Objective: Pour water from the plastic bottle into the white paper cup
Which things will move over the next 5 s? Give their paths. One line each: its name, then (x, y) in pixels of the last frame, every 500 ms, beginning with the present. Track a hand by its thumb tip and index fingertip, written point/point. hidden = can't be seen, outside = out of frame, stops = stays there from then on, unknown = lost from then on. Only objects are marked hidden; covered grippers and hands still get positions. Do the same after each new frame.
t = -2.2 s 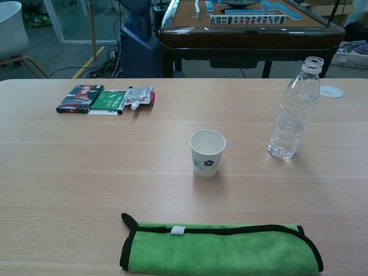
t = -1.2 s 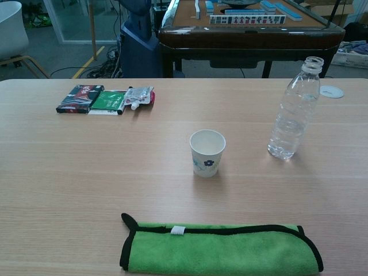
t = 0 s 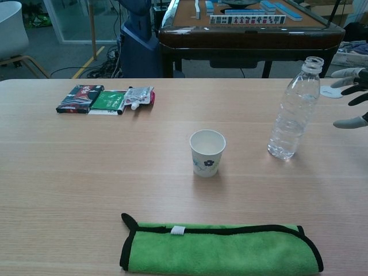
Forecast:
clear plastic water bottle: (295, 112) (295, 112) (295, 112) (292, 112) (291, 113) (291, 114) (292, 111) (292, 104) (285, 102) (270, 106) (263, 109)
five-fingered robot hand: (333, 124)/(331, 75) (308, 133)/(304, 86) (289, 137)/(285, 92) (285, 139)/(279, 94) (281, 140)/(275, 102) (280, 139)/(276, 110) (280, 136)/(278, 108) (281, 132)/(278, 103) (278, 131)/(274, 103) (268, 134)/(261, 107) (265, 136)/(254, 109)

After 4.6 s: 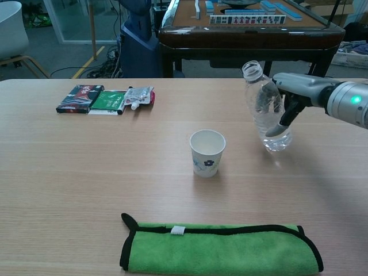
clear plastic water bottle: (267, 107) (262, 110) (260, 112) (259, 115) (258, 117) (259, 119) (261, 118) (263, 117) (264, 117) (263, 116) (262, 114)
five-fingered robot hand: (266, 135)/(258, 108) (265, 136)/(254, 110) (267, 137)/(253, 111) (269, 138)/(252, 112) (271, 139)/(252, 113) (273, 138)/(252, 113) (277, 137)/(253, 113) (281, 135)/(255, 111) (283, 133)/(255, 110) (284, 129)/(255, 108) (285, 127)/(255, 106)

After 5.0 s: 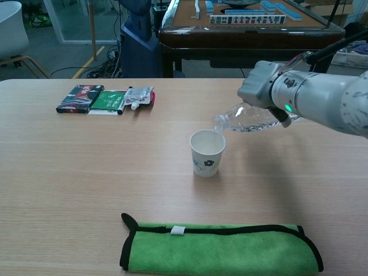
clear plastic water bottle: (262, 114) (260, 115) (260, 116) (262, 116) (263, 109) (277, 95) (300, 90) (301, 96) (295, 105) (291, 110) (291, 110)
five-fingered robot hand: (285, 127)/(255, 106) (285, 126)/(255, 106) (284, 127)/(254, 106) (279, 133)/(256, 110) (270, 134)/(256, 108) (272, 125)/(268, 97) (285, 121)/(288, 92) (285, 125)/(288, 97) (280, 130)/(282, 103) (278, 134)/(279, 107) (280, 136)/(276, 106)

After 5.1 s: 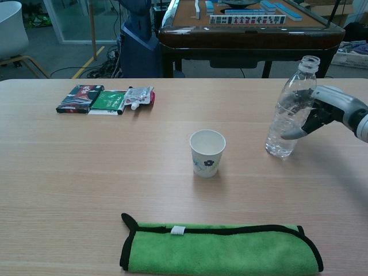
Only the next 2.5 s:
five-fingered robot hand: (281, 136)/(276, 105) (288, 133)/(284, 89) (305, 129)/(297, 88) outside outside outside

